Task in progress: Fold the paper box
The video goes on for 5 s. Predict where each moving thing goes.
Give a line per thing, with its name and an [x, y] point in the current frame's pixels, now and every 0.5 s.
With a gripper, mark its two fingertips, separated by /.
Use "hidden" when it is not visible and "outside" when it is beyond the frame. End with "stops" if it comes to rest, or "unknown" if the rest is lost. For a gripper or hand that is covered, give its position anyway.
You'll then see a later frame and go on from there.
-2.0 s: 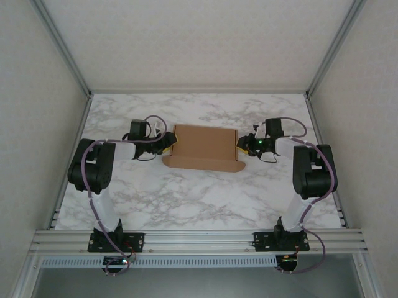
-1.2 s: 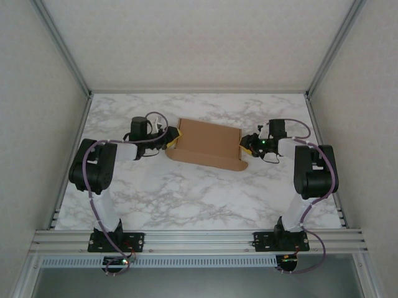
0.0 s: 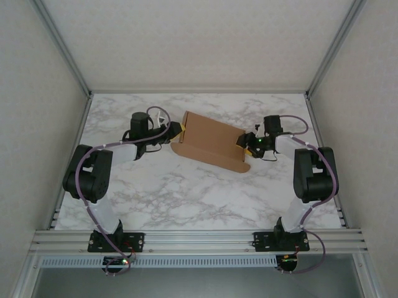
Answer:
brown cardboard box: [213, 142] [213, 143] [213, 145] [213, 147] [213, 147] [210, 149] [209, 150] [209, 150] [211, 147] [214, 147] [220, 154]
robot's left gripper: [180, 133]/[184, 129] [181, 135]/[186, 130] [181, 137]/[187, 133] [181, 142]/[187, 138] [181, 143]/[187, 139] [178, 147]/[184, 142] [176, 149]/[183, 143] [176, 151]/[183, 145] [178, 144]/[183, 138] [182, 139]/[186, 137] [181, 139]/[184, 136]
robot's right gripper: [237, 145]/[244, 151] [236, 146]/[243, 152] [236, 147]/[243, 152] [236, 147]/[244, 151] [236, 148]/[243, 151] [237, 147]/[241, 150] [238, 148]/[241, 150] [239, 148]/[241, 150] [239, 147]/[242, 150] [239, 146]/[248, 155] [244, 141]/[254, 153]

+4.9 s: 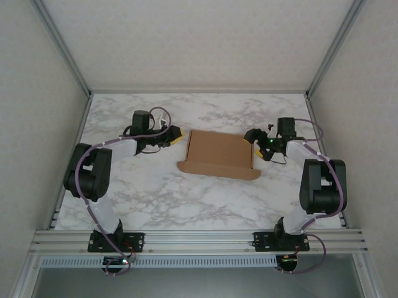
brown cardboard box: [220, 155] [221, 153] [221, 152] [222, 150] [223, 150] [223, 150] [225, 149] [227, 147] [229, 148] stops
robot's left gripper: [181, 138]/[184, 135] [178, 147]/[184, 142] [179, 146]/[186, 141] [189, 147]/[196, 142] [187, 148]/[195, 143] [188, 148]/[196, 143] [193, 145]/[200, 140] [195, 143]/[199, 139] [197, 149]/[202, 144] [198, 149]/[203, 146] [195, 152]/[199, 149]
robot's right gripper: [244, 139]/[255, 152] [248, 152]/[256, 159] [251, 154]/[253, 156] [252, 154]/[254, 156] [253, 154]/[255, 156] [253, 154]/[255, 156] [254, 154]/[256, 156] [256, 152]/[258, 156] [257, 148]/[261, 153] [256, 147]/[261, 153] [253, 146]/[264, 157]

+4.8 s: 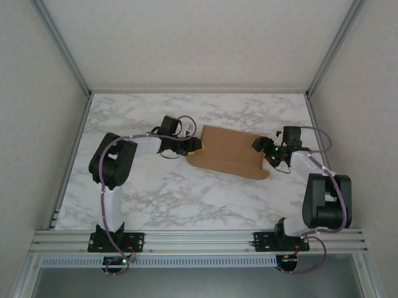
brown cardboard box: [231, 152] [227, 150] [223, 148] [221, 149] [220, 151] [217, 148] [213, 144] [210, 141] [208, 140] [205, 142] [206, 153]
robot's left gripper: [198, 151]/[203, 148] [192, 151]/[195, 148] [190, 150]/[193, 148] [170, 135]/[181, 133] [198, 145]/[209, 159] [202, 148]/[211, 162] [204, 148]/[212, 162] [201, 141]/[208, 153] [201, 142]/[204, 149] [203, 136]/[207, 144] [197, 152]/[199, 161]
robot's right gripper: [253, 146]/[263, 156] [254, 146]/[266, 158] [246, 147]/[251, 155] [248, 148]/[251, 154] [243, 152]/[247, 159] [241, 150]/[244, 158] [241, 148]/[243, 156] [237, 146]/[238, 155] [235, 142]/[237, 156] [251, 134]/[259, 150] [255, 122]/[261, 127]

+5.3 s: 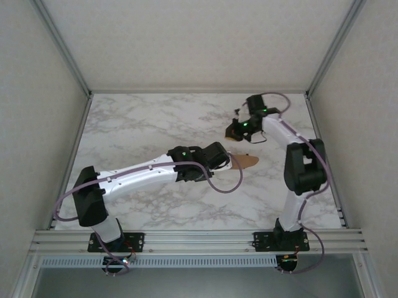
robot's left gripper: [204, 157]/[207, 167] [206, 161]/[208, 174] [209, 146]/[213, 165] [210, 135]/[216, 158] [207, 128]/[217, 151] [183, 103]/[207, 123] [154, 118]/[174, 132] [162, 124]/[172, 140] [168, 131]/[173, 141] [173, 132]/[176, 137] [176, 136]/[176, 136]
robot's right gripper: [225, 137]/[225, 137] [203, 154]/[203, 154] [201, 156]/[204, 157] [201, 151]/[207, 153] [201, 144]/[209, 146] [210, 127]/[219, 127] [242, 140]/[253, 132] [248, 156]/[254, 147] [252, 155]/[257, 147] [254, 150]/[259, 144] [255, 150]/[260, 143]

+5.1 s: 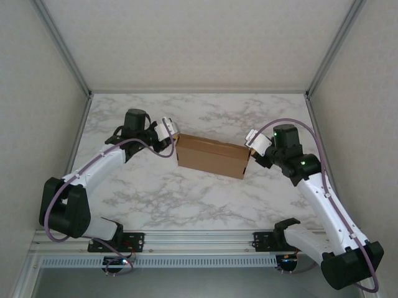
brown cardboard box: [213, 156] [213, 156] [214, 153] [216, 140] [219, 137] [216, 137] [213, 141] [212, 143] [212, 143] stops
robot's left gripper: [176, 136]/[176, 136] [177, 136]/[177, 136] [176, 135]/[177, 136] [179, 126]/[179, 126] [183, 121]/[184, 121] [181, 121]/[181, 121] [179, 124]/[179, 124] [178, 126]/[178, 126] [178, 126]/[179, 126] [177, 129]/[178, 129] [176, 131]/[176, 131]
robot's right gripper: [255, 151]/[259, 144] [255, 154]/[256, 151] [255, 148]/[255, 148] [255, 133]/[255, 133] [256, 128]/[256, 128] [252, 126]/[252, 126] [249, 133]/[249, 133] [248, 132]/[248, 132] [249, 136]/[249, 136] [249, 138]/[249, 138] [248, 141]/[248, 141]

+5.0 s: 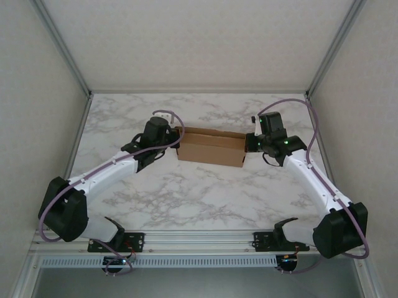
robot's left gripper: [176, 131]/[176, 131] [175, 131]/[175, 131] [175, 134]/[175, 134] [176, 132]/[177, 132] [180, 131]/[180, 131] [181, 132]/[181, 132] [181, 134]/[181, 134] [181, 135]/[182, 135] [176, 140]/[184, 141] [181, 144]/[190, 146] [177, 135]/[185, 134]
robot's right gripper: [248, 141]/[248, 141] [248, 141]/[248, 141] [247, 144]/[247, 144] [244, 148]/[249, 148] [246, 133]/[256, 135] [249, 122]/[259, 128] [250, 122]/[258, 128] [249, 131]/[253, 133] [251, 132]/[253, 134] stops

